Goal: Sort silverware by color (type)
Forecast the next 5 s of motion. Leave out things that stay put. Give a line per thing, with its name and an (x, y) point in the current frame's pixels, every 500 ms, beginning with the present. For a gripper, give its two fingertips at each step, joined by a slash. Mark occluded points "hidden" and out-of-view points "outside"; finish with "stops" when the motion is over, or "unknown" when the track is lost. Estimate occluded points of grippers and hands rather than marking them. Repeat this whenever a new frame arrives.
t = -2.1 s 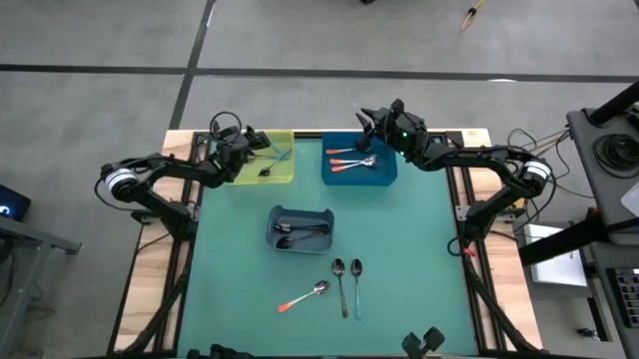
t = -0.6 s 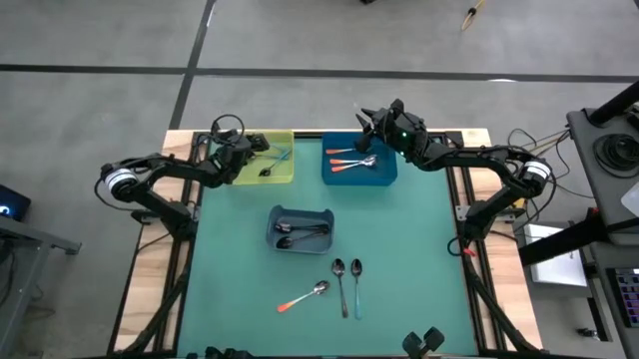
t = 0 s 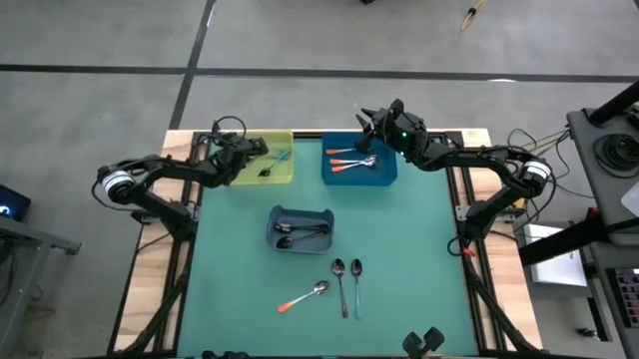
robot's left gripper: (246, 142)/(253, 140) (245, 144)/(252, 142) (244, 141)/(252, 139) (241, 140)/(249, 138) (250, 136)/(258, 137) (264, 146)/(271, 152) (277, 164)/(282, 172) (293, 185)/(297, 195) (302, 243)/(304, 254) (301, 279)/(303, 290) (304, 287)/(306, 302)
robot's right gripper: (356, 114)/(360, 110) (356, 114)/(360, 110) (356, 114)/(360, 110) (356, 114)/(360, 110) (349, 117)/(353, 113) (330, 173)/(331, 171) (328, 222)/(328, 219) (351, 262)/(351, 259) (373, 277)/(372, 273) stops

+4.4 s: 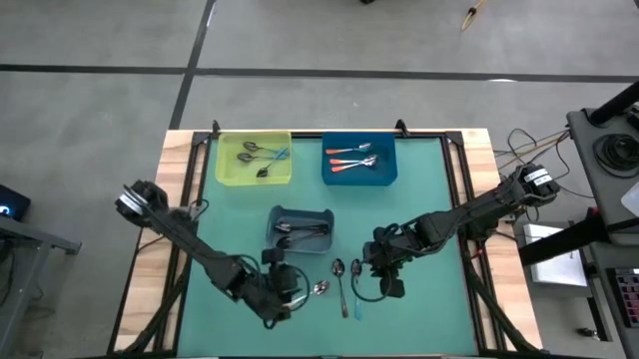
orange-handled spoon: (305, 296) (305, 296) (305, 296) (304, 296) (304, 297) (304, 293) (306, 274) (307, 254) (310, 229) (312, 194) (315, 166)
robot's left gripper: (301, 277)/(302, 287) (304, 288)/(306, 302) (305, 289)/(307, 302) (309, 293)/(311, 304) (308, 297)/(308, 298) (303, 295)/(303, 295) (303, 295)/(303, 295) (308, 267)/(308, 267) (312, 225)/(312, 225) (315, 190)/(315, 191) (319, 165)/(319, 165)
robot's right gripper: (372, 277)/(372, 273) (371, 277)/(371, 273) (375, 285)/(375, 281) (376, 287)/(376, 283) (375, 286)/(375, 282) (375, 285)/(375, 281) (375, 285)/(374, 280) (369, 279)/(368, 275) (362, 249)/(362, 244) (355, 218)/(354, 213) (351, 197)/(350, 193)

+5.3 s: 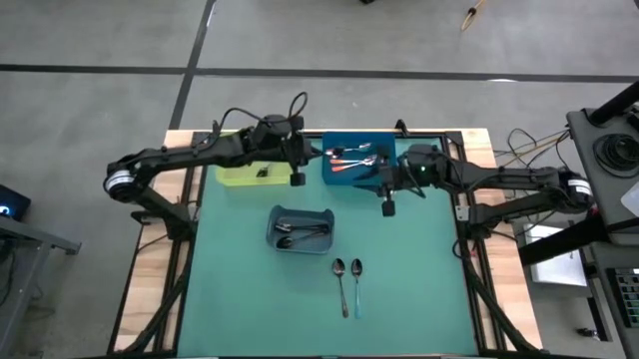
orange-handled spoon: (318, 154) (332, 140) (342, 137) (347, 142) (352, 147) (354, 151) (353, 153) (351, 155) stops
robot's left gripper: (322, 153)/(322, 153) (333, 139)/(333, 139) (343, 134)/(343, 134) (352, 136)/(352, 136) (354, 141)/(354, 141) (357, 148)/(357, 148) (358, 154)/(358, 154) (355, 153)/(355, 153) (352, 155)/(352, 155) (352, 155)/(352, 156) (354, 150)/(354, 150)
robot's right gripper: (353, 187)/(353, 182) (358, 176)/(357, 172) (362, 180)/(361, 176) stops

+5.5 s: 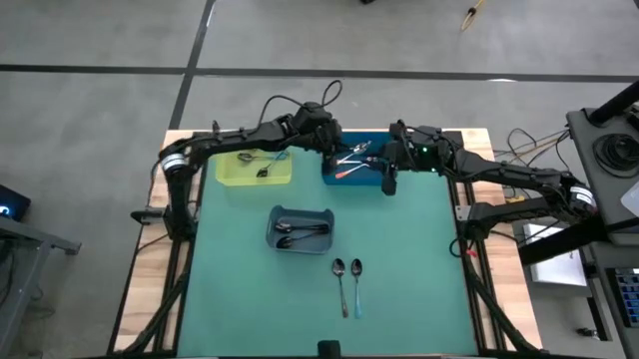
robot's left gripper: (349, 148)/(349, 148) (330, 153)/(330, 153) (320, 178)/(320, 178) (307, 214)/(307, 214) (296, 216)/(296, 216) (284, 216)/(284, 216) (276, 214)/(276, 214) (275, 214)/(275, 214) (277, 206)/(277, 206) stops
robot's right gripper: (361, 160)/(362, 156) (358, 163)/(359, 159) (350, 198)/(351, 195) (350, 239)/(351, 237) (341, 263)/(342, 261) (343, 271)/(346, 269) (350, 287)/(353, 286) (356, 289)/(361, 287) (354, 285)/(364, 281) (359, 282)/(363, 281) (361, 280)/(361, 280)

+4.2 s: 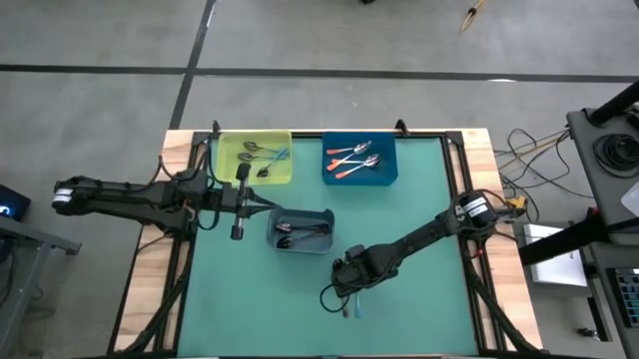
teal-handled spoon: (357, 287) hidden hidden hidden hidden hidden (327, 171) (327, 170) (327, 170) (325, 164) (316, 139)
robot's left gripper: (277, 206)/(277, 206) (277, 205)/(277, 205) (277, 205)/(277, 205) (279, 197)/(279, 197) (287, 183)/(287, 185) (302, 165)/(305, 176) (315, 154)/(320, 166) (327, 152)/(331, 162) (328, 155)/(328, 155) (327, 154)/(327, 154) (307, 133)/(307, 133)
robot's right gripper: (356, 285)/(364, 281) (360, 281)/(361, 281) (362, 276)/(362, 276) (365, 244)/(365, 244) (357, 191)/(357, 191) (339, 173)/(339, 173) (338, 159)/(338, 159) (338, 159)/(338, 159) (337, 160)/(337, 160) (336, 161)/(338, 158) (337, 159)/(340, 154)

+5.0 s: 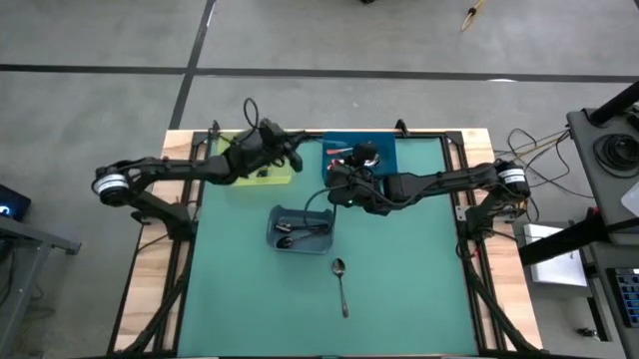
teal-handled spoon: (316, 139) (286, 143) (257, 147) (257, 148) (257, 150) (260, 154) stops
robot's left gripper: (307, 133)/(307, 133) (261, 122)/(261, 122) (239, 132)/(239, 132) (241, 135)/(241, 135) (241, 136)/(241, 136) (243, 136)/(244, 137) (243, 138)/(244, 139) (242, 137)/(243, 138) (241, 139)/(243, 139) (239, 138)/(245, 140) (257, 148)/(261, 152)
robot's right gripper: (337, 159)/(340, 154) (342, 144)/(345, 139) (344, 139)/(348, 134) (335, 152)/(338, 147) stops

